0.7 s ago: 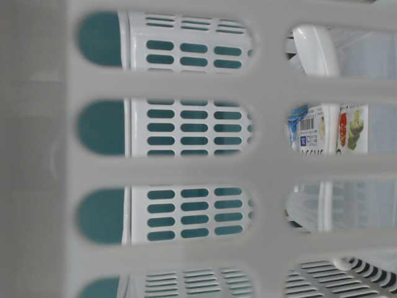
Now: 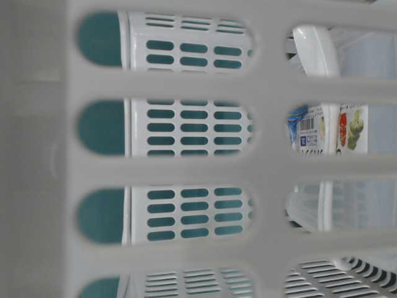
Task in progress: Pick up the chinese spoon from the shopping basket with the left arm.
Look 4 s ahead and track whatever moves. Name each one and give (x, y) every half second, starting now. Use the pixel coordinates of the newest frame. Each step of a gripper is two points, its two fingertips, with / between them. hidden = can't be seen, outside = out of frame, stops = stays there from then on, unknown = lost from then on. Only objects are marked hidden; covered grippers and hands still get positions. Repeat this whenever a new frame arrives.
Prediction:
black and white robot gripper: outside outside (265, 150)/(267, 186) (291, 149)/(291, 178) (323, 148)/(321, 169) outside outside outside outside

